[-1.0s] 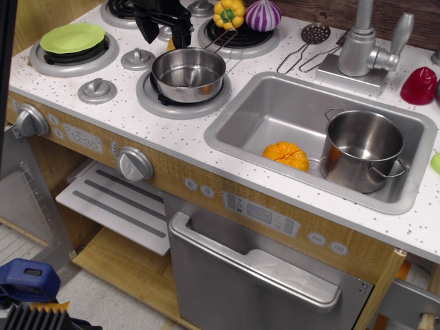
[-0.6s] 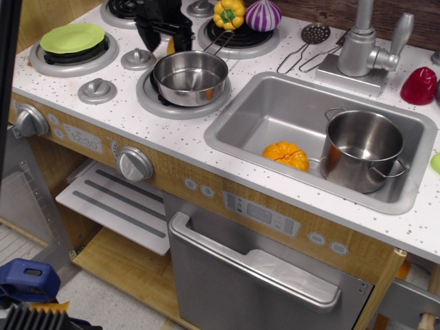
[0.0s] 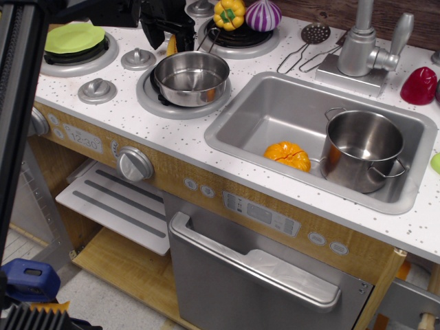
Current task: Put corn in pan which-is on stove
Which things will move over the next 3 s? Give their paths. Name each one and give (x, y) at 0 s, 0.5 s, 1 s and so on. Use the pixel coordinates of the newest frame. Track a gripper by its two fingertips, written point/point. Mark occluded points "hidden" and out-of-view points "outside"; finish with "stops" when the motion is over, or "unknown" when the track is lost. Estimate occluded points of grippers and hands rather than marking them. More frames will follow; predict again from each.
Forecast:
yellow corn piece: (175, 45) (172, 44) (170, 42) (169, 23) (175, 19) (183, 36) (207, 81)
black robot gripper: (155, 49)/(186, 56) (155, 48)/(182, 55) (157, 47)/(179, 52) (156, 26)/(178, 36) (160, 21)/(185, 32) (167, 40)/(195, 50) (162, 52)/(201, 64)

